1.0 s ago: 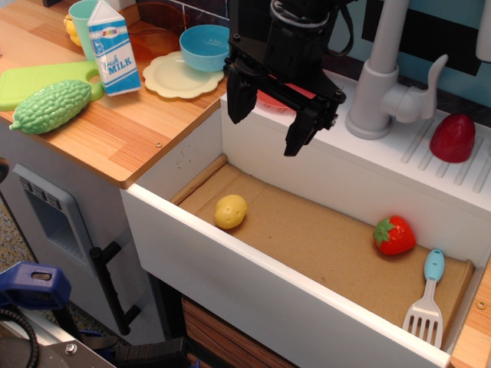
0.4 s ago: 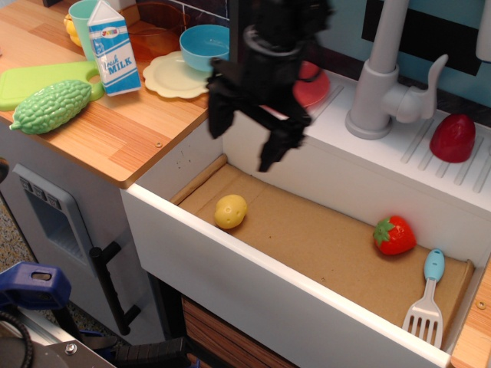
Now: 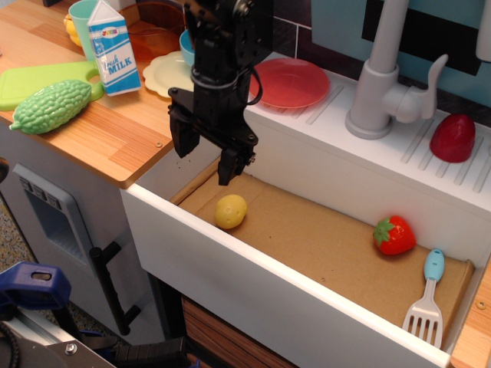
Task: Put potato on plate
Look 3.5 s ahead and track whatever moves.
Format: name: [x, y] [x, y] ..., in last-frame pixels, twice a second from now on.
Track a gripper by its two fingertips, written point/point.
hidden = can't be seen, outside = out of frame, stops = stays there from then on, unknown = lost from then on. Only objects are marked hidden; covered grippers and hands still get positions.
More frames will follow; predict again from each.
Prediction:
yellow toy potato: [230, 212] [230, 212] [230, 212] [229, 212] [233, 208] [265, 127] [298, 55] [288, 74]
black robot gripper: [181, 156]/[223, 184] [195, 173]/[236, 197] [209, 190]/[248, 211] [209, 207]/[243, 224] [215, 209]/[245, 223] [245, 125]/[276, 146] [279, 54]/[308, 74] [277, 59]/[311, 83]

